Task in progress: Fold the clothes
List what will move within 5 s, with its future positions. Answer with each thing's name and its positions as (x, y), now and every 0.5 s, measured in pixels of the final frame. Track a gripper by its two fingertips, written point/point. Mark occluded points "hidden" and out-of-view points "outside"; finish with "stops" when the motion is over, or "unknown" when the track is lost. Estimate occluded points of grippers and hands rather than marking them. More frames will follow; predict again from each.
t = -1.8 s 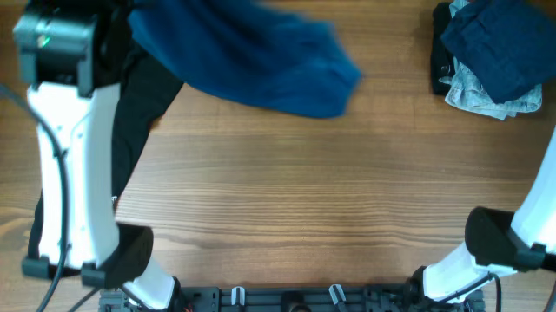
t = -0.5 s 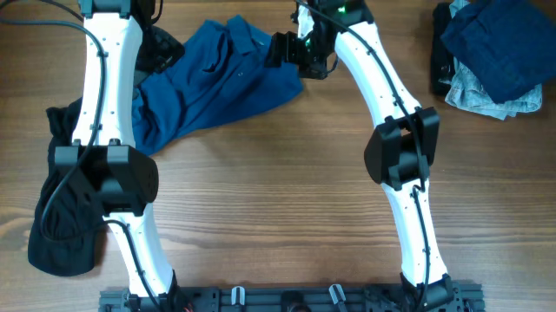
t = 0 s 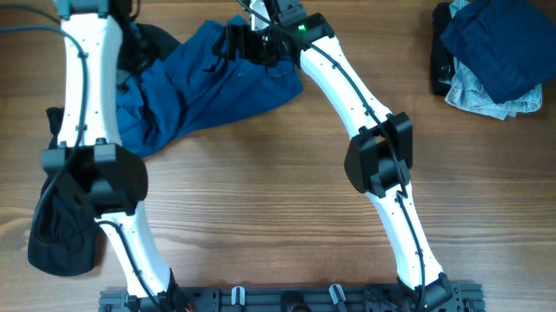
blue polo shirt: (195, 85) (195, 85) (195, 85) (195, 85) (195, 85) (240, 80) (272, 81) (284, 89) (286, 104) (289, 119) (290, 128)
robot's left gripper: (127, 90)/(149, 68) (121, 108)/(141, 87) (113, 123)/(133, 101) (113, 124)/(133, 103) (121, 118)/(141, 100) (175, 111)/(204, 96) (196, 112)/(236, 96) (223, 134)/(243, 127) (210, 158)/(210, 158) (209, 181)/(254, 168) (233, 216)/(260, 204)
robot's right gripper: (213, 52)/(241, 56) (189, 64)/(220, 68) (191, 69)/(222, 73) (193, 81)/(220, 84) (251, 56)/(251, 57) (348, 72)/(349, 72) (397, 71)/(397, 72) (398, 77)/(398, 77) (430, 76)/(432, 77) (406, 88)/(450, 105) (401, 81)/(445, 98)

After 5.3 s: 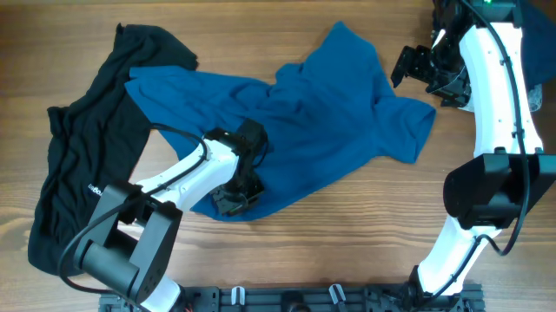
blue polo shirt: (290, 128) (283, 128) (289, 132) (295, 135) (303, 139) (320, 148) (333, 154) (333, 154) (329, 149) stops
robot's left gripper: (243, 211)/(246, 210) (224, 220)/(224, 220) (207, 215)/(207, 215) (206, 218)/(206, 218) (230, 214)/(230, 214) (228, 192)/(258, 175) (197, 154)/(222, 129) (196, 159)/(225, 132) (209, 146)/(228, 130) (223, 133)/(241, 119) (186, 113)/(186, 113)
robot's right gripper: (397, 86)/(440, 103) (382, 126)/(417, 142) (373, 147)/(398, 160) (386, 159)/(387, 159) (468, 186)/(469, 188) (444, 121)/(473, 153) (370, 37)/(404, 50) (369, 66)/(397, 80) (425, 78)/(426, 78) (432, 38)/(467, 62) (385, 53)/(414, 67)

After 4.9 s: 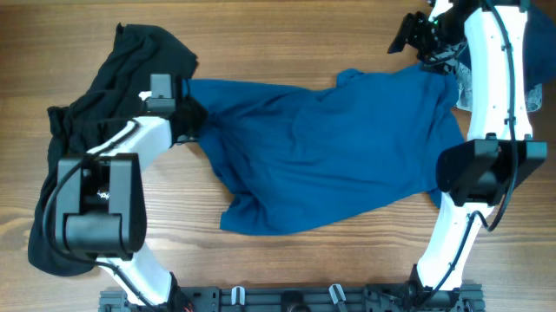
blue polo shirt: (328, 146) (327, 146) (327, 146) (327, 146) (327, 146) (327, 146) (321, 140) (307, 134) (299, 131) (299, 131) (288, 135)
black garment with white logo: (94, 143) (96, 143) (84, 148) (62, 162) (52, 173) stops
robot's left gripper: (197, 117)/(197, 117) (129, 103)/(130, 102) (122, 106)/(122, 105) (20, 136)/(22, 132) (180, 118)/(202, 102) (203, 121)/(203, 121) (173, 82)/(173, 82) (79, 69)/(81, 66) (162, 91)/(162, 91) (194, 183)/(195, 183) (212, 193)/(212, 193)
robot's right gripper: (390, 51)/(419, 66) (382, 56)/(411, 70) (382, 57)/(411, 72) (381, 58)/(411, 72) (375, 56)/(414, 74) (375, 56)/(414, 73) (375, 56)/(414, 74) (367, 57)/(406, 74) (375, 50)/(418, 66) stops

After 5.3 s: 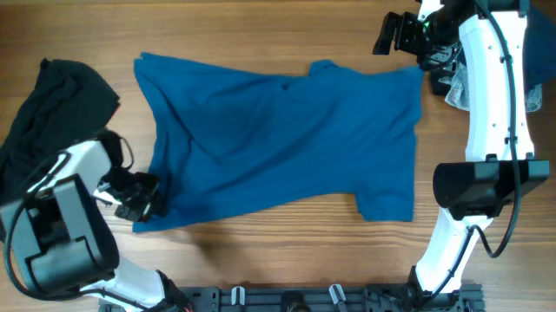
blue polo shirt: (280, 138) (272, 142) (265, 146) (262, 148) (262, 148) (262, 148) (262, 146) stops
robot's left gripper: (162, 213)/(162, 213) (86, 195)/(87, 191) (177, 157)/(212, 130) (192, 158)/(223, 137) stops
robot's right gripper: (375, 51)/(418, 65) (385, 50)/(429, 65) (386, 55)/(424, 70) (375, 61)/(409, 75) (347, 87)/(378, 96) (352, 101)/(352, 101) (370, 77)/(370, 77) (365, 119)/(383, 123) (334, 80)/(369, 88) (334, 93)/(335, 93) (337, 70)/(365, 77)

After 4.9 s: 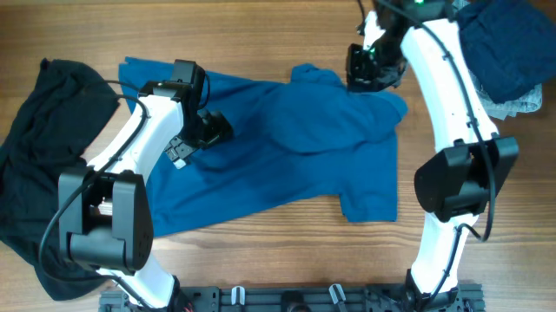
robot's right gripper: (348, 87)/(353, 88) (326, 95)/(350, 102) (336, 99)/(336, 99) (382, 115)/(382, 115) (371, 131)/(382, 133) (389, 102)/(408, 120) (392, 106)/(410, 129) (377, 114)/(388, 132) (379, 96)/(382, 102) (377, 59)/(385, 73) (361, 84)/(368, 95)

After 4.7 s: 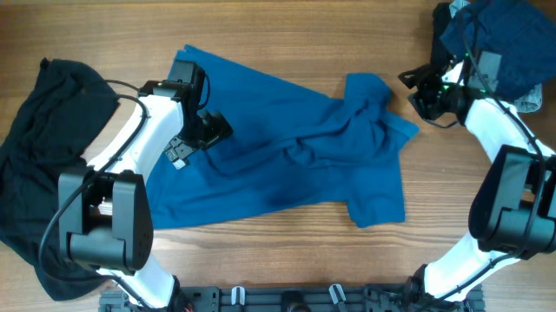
blue polo shirt: (271, 145) (272, 143) (274, 139) (275, 139) (275, 139) (273, 137) (250, 131) (244, 129) stops
robot's left gripper: (190, 160)/(224, 138) (190, 158)/(224, 136) (192, 154)/(224, 132) (182, 97)/(204, 78) (193, 68)/(195, 67) (194, 65)/(194, 65) (114, 67)/(115, 65) (132, 83)/(153, 60) (198, 167)/(202, 164) (204, 195)/(204, 195) (203, 205)/(203, 205)
robot's right gripper: (400, 77)/(408, 96) (367, 71)/(367, 71) (382, 36)/(383, 37) (401, 24)/(433, 44) (378, 84)/(397, 93) (374, 113)/(390, 120) (367, 117)/(385, 123) (345, 145)/(355, 148) (342, 165)/(345, 166) (345, 172)/(346, 172) (371, 172)/(371, 172)

